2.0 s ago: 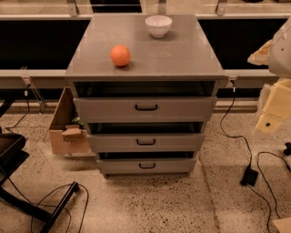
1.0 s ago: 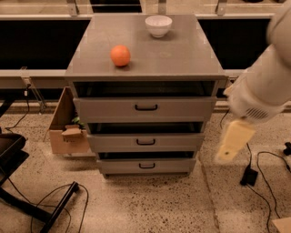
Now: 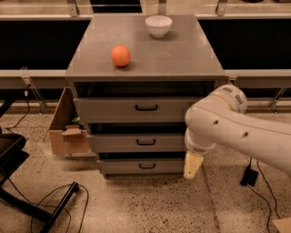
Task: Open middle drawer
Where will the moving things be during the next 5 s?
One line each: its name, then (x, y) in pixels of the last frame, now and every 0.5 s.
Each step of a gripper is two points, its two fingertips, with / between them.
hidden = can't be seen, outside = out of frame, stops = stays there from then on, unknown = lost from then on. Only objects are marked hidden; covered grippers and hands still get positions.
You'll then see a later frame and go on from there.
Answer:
grey drawer with black handle: (145, 139) (145, 139) (145, 139) (145, 139) (145, 139) (145, 139) (145, 139) (145, 139) (145, 139) (146, 142) (146, 147)
robot gripper: (188, 177)/(187, 164) (185, 179)/(182, 167) (182, 178)/(177, 167) (180, 175)/(177, 164) (177, 171)/(176, 160) (175, 167)/(173, 157) (176, 164)/(174, 155) (174, 163)/(173, 154) (172, 159)/(172, 155) (174, 158)/(174, 154) (176, 158)/(176, 155)

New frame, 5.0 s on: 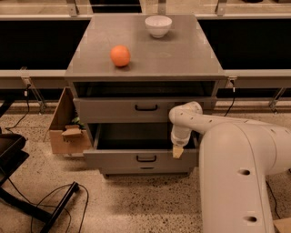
grey drawer with black handle: (146, 147) (146, 146) (146, 142) (146, 143) (145, 146) (146, 150) (146, 152) (146, 154) (146, 156) (147, 158) (147, 160)
robot gripper: (176, 158)/(176, 155) (175, 159)/(175, 154) (175, 167)/(173, 154) (175, 166)/(174, 156) (178, 164)/(177, 161) (180, 166)/(179, 162) (181, 167)/(181, 164) (183, 171)/(183, 168) (186, 174)/(185, 171) (187, 178)/(186, 175) (188, 181)/(187, 179)

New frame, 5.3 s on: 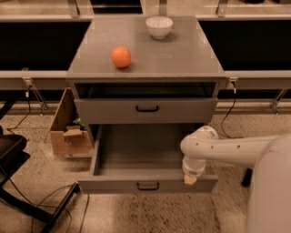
grey drawer with black handle: (147, 161) (147, 162) (147, 163) (147, 163) (147, 163) (147, 163) (147, 163) (147, 165) (147, 166) (147, 171) (147, 174)
robot gripper: (189, 184)/(188, 181) (188, 185)/(187, 183) (190, 189)/(189, 186) (190, 189)/(189, 186) (190, 189)/(189, 186) (189, 201)/(187, 188) (189, 204)/(186, 188) (190, 207)/(188, 197) (191, 210)/(190, 206) (193, 212)/(192, 209) (195, 213)/(193, 210)

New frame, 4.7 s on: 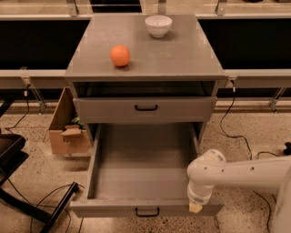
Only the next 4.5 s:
robot gripper: (194, 213)/(193, 209) (195, 213)/(193, 210) (196, 214)/(194, 211) (196, 215)/(194, 211) (196, 215)/(194, 212) (195, 220)/(194, 213) (194, 231)/(192, 216) (199, 229)/(198, 212) (217, 216)/(214, 201) (228, 208)/(226, 194)

